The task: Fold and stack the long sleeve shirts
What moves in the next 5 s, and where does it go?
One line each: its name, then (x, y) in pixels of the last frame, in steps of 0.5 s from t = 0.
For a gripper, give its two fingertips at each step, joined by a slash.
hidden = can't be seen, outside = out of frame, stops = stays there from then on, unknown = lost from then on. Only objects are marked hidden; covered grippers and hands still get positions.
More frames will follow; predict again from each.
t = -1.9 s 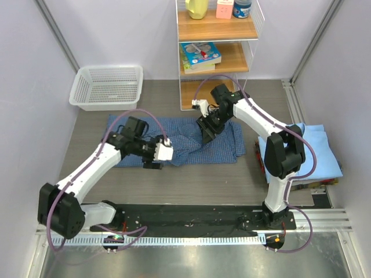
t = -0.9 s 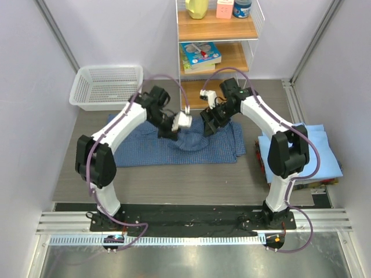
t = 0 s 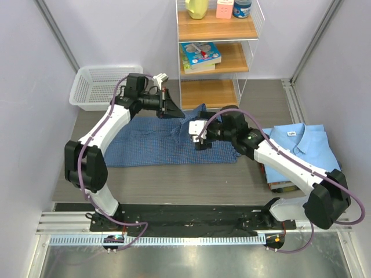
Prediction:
robot's left gripper: (186, 116)/(186, 116) (185, 119)/(188, 117) (159, 99)/(172, 112) (175, 108)/(177, 110) (173, 72)/(173, 72) (158, 111)/(158, 111) (140, 126)/(140, 126) (130, 132)/(130, 132) (112, 129)/(112, 137) (135, 133)/(140, 148) (126, 147)/(131, 162)
robot's right gripper: (194, 139)/(195, 118) (189, 118)/(189, 118) (186, 106)/(186, 106) (185, 108)/(185, 108) (211, 97)/(224, 88) (225, 115)/(237, 106) (225, 128)/(234, 119) (225, 132)/(234, 123) (220, 136)/(226, 130) (206, 143)/(211, 139) (207, 148)/(212, 144)

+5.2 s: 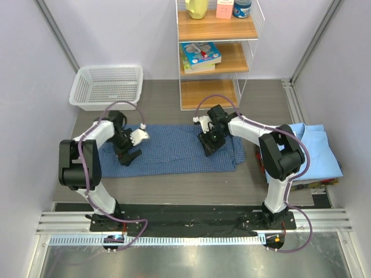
robot's left gripper: (123, 150)/(129, 165) (100, 111)/(117, 118) (91, 152)/(103, 148) (97, 153)/(105, 148) (110, 152)/(116, 148) (116, 152)/(120, 149) (117, 151)/(120, 149) (119, 148)/(120, 148) (121, 143)/(122, 143) (124, 141)/(124, 141) (125, 139)/(125, 138)
robot's right gripper: (207, 155)/(212, 151) (184, 131)/(191, 126) (174, 145)/(180, 141) (164, 149)/(170, 145) (162, 152)/(167, 148) (158, 149)/(162, 147) (145, 147)/(146, 147) (146, 147)/(147, 147) (144, 149)/(145, 149) (143, 149)/(145, 148) (162, 139)/(164, 138)

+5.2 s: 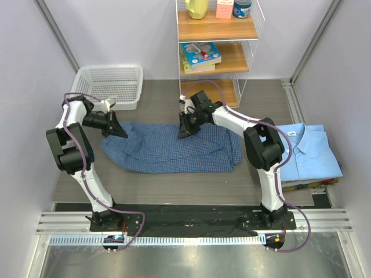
dark blue checked shirt: (174, 148) (186, 148) (190, 148) (187, 148) (187, 148) (187, 148) (189, 149) (191, 149) (192, 150) (188, 157) (176, 166)
robot's left gripper: (128, 137)/(129, 136) (152, 133)/(152, 133) (169, 144)/(174, 144) (160, 132)/(170, 137) (163, 135)/(171, 138) (121, 130)/(130, 125) (144, 131)/(145, 130) (182, 137)/(188, 137) (157, 124)/(161, 127) (162, 166)/(162, 167) (159, 162)/(161, 163)
robot's right gripper: (177, 139)/(180, 138) (189, 153)/(191, 152) (188, 153)/(191, 152) (188, 152)/(191, 151) (188, 144)/(193, 143) (156, 136)/(163, 128) (175, 141)/(182, 134) (204, 145)/(210, 142) (207, 149)/(212, 147) (207, 148)/(211, 145) (170, 143)/(173, 137)

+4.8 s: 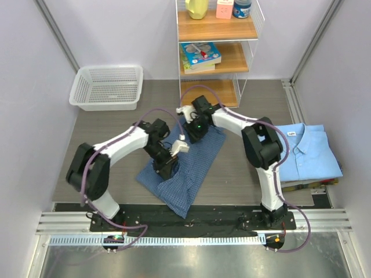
dark blue checked shirt: (183, 166) (167, 166) (167, 163) (166, 156) (165, 150) stops
robot's left gripper: (169, 180)/(170, 181) (148, 154)/(153, 157) (147, 157)/(151, 163) (148, 152)/(150, 152) (138, 140)/(143, 141) (140, 151)/(149, 152) (146, 155)/(152, 155) (147, 155)/(153, 155) (148, 157)/(148, 157) (138, 161)/(139, 161) (133, 160)/(137, 161)
robot's right gripper: (191, 143)/(195, 139) (174, 134)/(179, 125) (183, 160)/(187, 154) (178, 145)/(181, 142) (171, 137)/(177, 133) (188, 147)/(195, 134) (188, 181)/(190, 163) (183, 181)/(184, 163) (186, 164)/(186, 164) (181, 159)/(181, 159) (181, 151)/(184, 148)

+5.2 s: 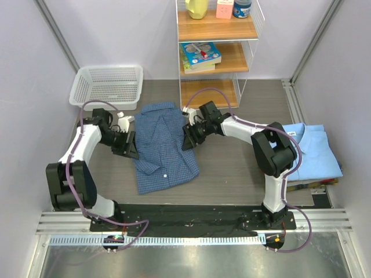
robot's left gripper: (132, 157)/(139, 158) (139, 171)/(144, 178) (146, 144)/(153, 150) (164, 138)/(172, 147) (173, 134)/(177, 142) (174, 145)/(176, 150) (176, 144)/(176, 144) (174, 147)/(174, 147) (170, 151)/(170, 151) (164, 159)/(165, 159) (165, 157)/(165, 157)
robot's right gripper: (183, 149)/(188, 145) (187, 150)/(196, 146) (190, 151)/(198, 149) (193, 144)/(199, 145) (192, 142)/(196, 143) (193, 141)/(197, 142) (197, 142)/(200, 143) (193, 145)/(195, 146) (175, 159)/(176, 159) (195, 141)/(200, 141) (184, 167)/(185, 166)

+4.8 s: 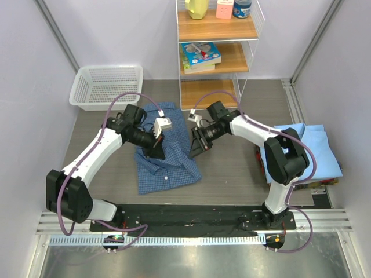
robot's left gripper: (165, 157)/(165, 157) (166, 154)/(166, 154) (168, 147)/(168, 147) (143, 139)/(151, 144) (134, 155)/(142, 160) (128, 152)/(135, 153) (130, 152)/(132, 152) (134, 158)/(135, 155) (135, 161)/(138, 154) (137, 162)/(140, 153) (136, 153)/(138, 146)
robot's right gripper: (189, 158)/(190, 157) (175, 166)/(178, 165) (199, 145)/(207, 145) (188, 150)/(198, 147) (190, 152)/(191, 152) (189, 153)/(195, 150) (157, 138)/(159, 132) (148, 156)/(151, 148) (152, 181)/(153, 175) (146, 184)/(146, 178) (150, 187)/(150, 181)

